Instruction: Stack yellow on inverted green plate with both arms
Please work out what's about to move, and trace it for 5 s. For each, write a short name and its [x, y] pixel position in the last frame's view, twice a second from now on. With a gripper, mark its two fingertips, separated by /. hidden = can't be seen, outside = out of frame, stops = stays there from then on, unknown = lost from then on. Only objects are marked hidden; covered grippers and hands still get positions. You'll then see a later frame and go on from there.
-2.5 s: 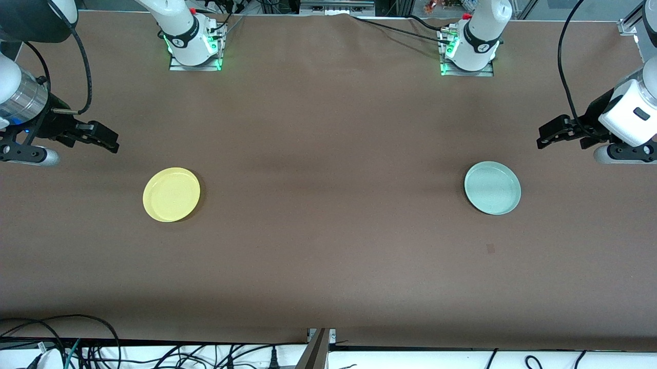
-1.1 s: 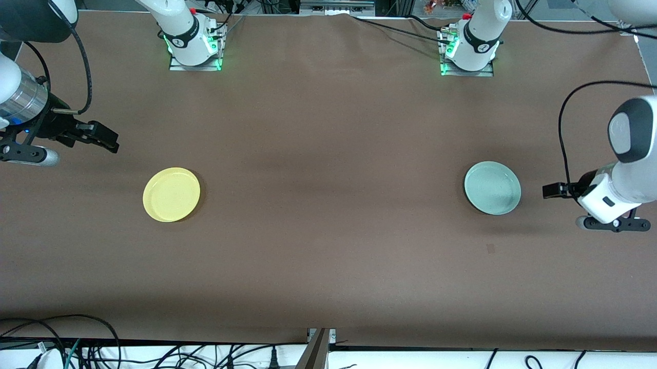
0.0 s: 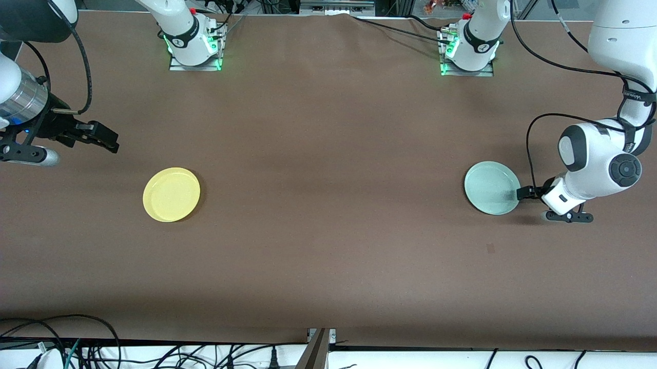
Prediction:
pale green plate: [493, 188] [493, 188] [491, 189] [481, 191] [449, 185] [425, 170] [423, 173] [400, 172] [371, 167] [355, 172] [351, 172]
robot's left gripper: [519, 197]/[546, 199] [513, 193]/[533, 194] [519, 190]/[521, 190] [511, 193]/[512, 193] [484, 185]/[485, 185] [434, 156]/[435, 156] [430, 162]/[431, 162] [403, 158]/[403, 158] [371, 152]/[372, 151] [359, 159]/[359, 159] [352, 164]/[354, 161]

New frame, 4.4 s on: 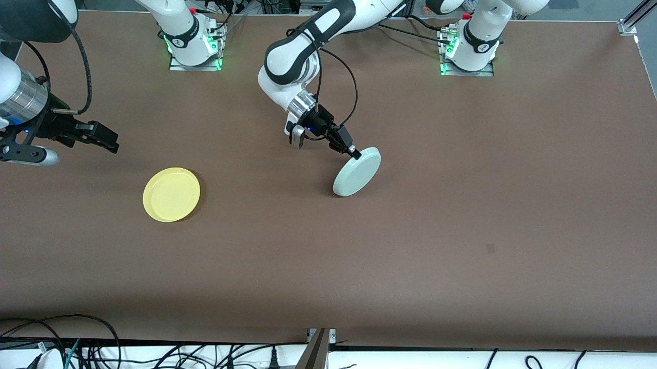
pale green plate: [356, 172] [352, 172] [337, 167] [322, 171] [321, 184] [321, 188] [321, 187] [329, 184] [346, 190] stops
robot's left gripper: [360, 158]/[361, 158] [354, 163]/[355, 161] [334, 159]/[344, 155] [306, 161]/[327, 166] [301, 179]/[328, 187] [294, 181]/[321, 189] [296, 185]/[321, 193] [302, 174]/[328, 183] [321, 179]/[347, 187] [315, 189]/[342, 194] [348, 191]/[379, 194]

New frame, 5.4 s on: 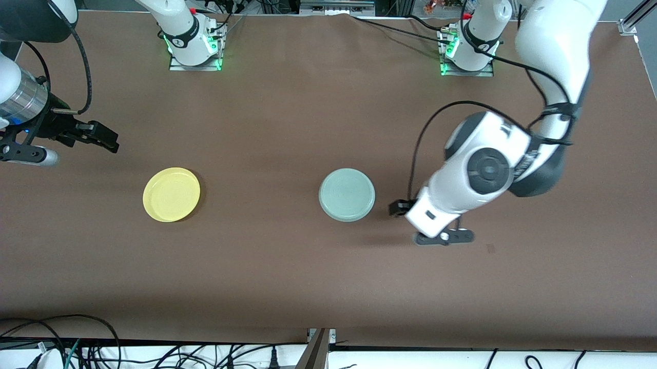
robot's left gripper: [393, 211]/[426, 210] [472, 220]/[507, 221] [549, 194]/[590, 196] [575, 145]/[618, 145] [557, 138]/[599, 139] [550, 129]/[590, 132] [552, 130]/[592, 131] [552, 130]/[592, 132] [552, 130]/[591, 132] [552, 135]/[592, 137] [553, 137]/[592, 138]
robot's right gripper: [75, 143]/[114, 149] [74, 143]/[114, 149] [72, 142]/[112, 148] [76, 133]/[115, 139] [65, 127]/[104, 135] [65, 124]/[105, 132] [66, 123]/[106, 131] [73, 126]/[113, 129] [73, 140]/[110, 133] [99, 176]/[129, 174] [119, 181]/[145, 180]

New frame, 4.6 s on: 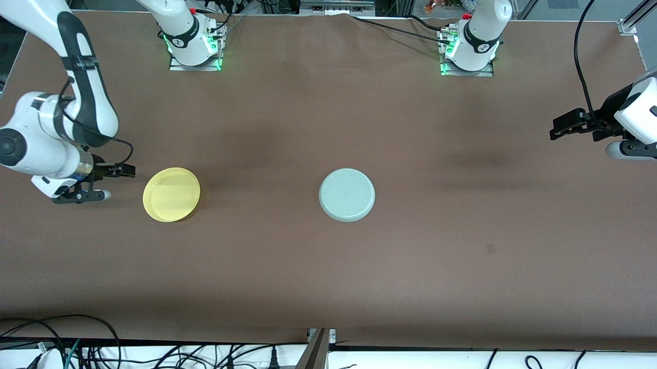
yellow plate: [171, 195] [171, 195] [171, 195] [175, 195] [197, 198] [260, 200] [323, 200] [341, 197] [346, 193] stops
robot's right gripper: [103, 176]/[132, 174] [121, 182]/[146, 181] [134, 189]/[153, 189] [145, 190]/[148, 190] [166, 199]/[166, 198] [226, 199]/[227, 199] [302, 193]/[303, 193] [312, 190]/[313, 190] [319, 183]/[320, 183] [319, 182]/[320, 183] [308, 181]/[327, 186]

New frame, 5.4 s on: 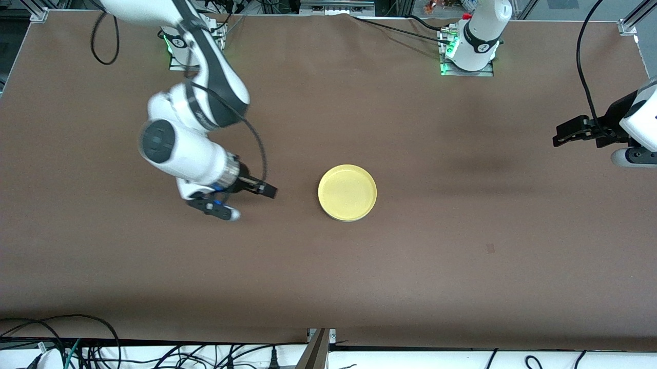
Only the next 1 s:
robot's right gripper: [245, 184]/[273, 193] [163, 120]/[199, 126] [97, 115]/[136, 118]

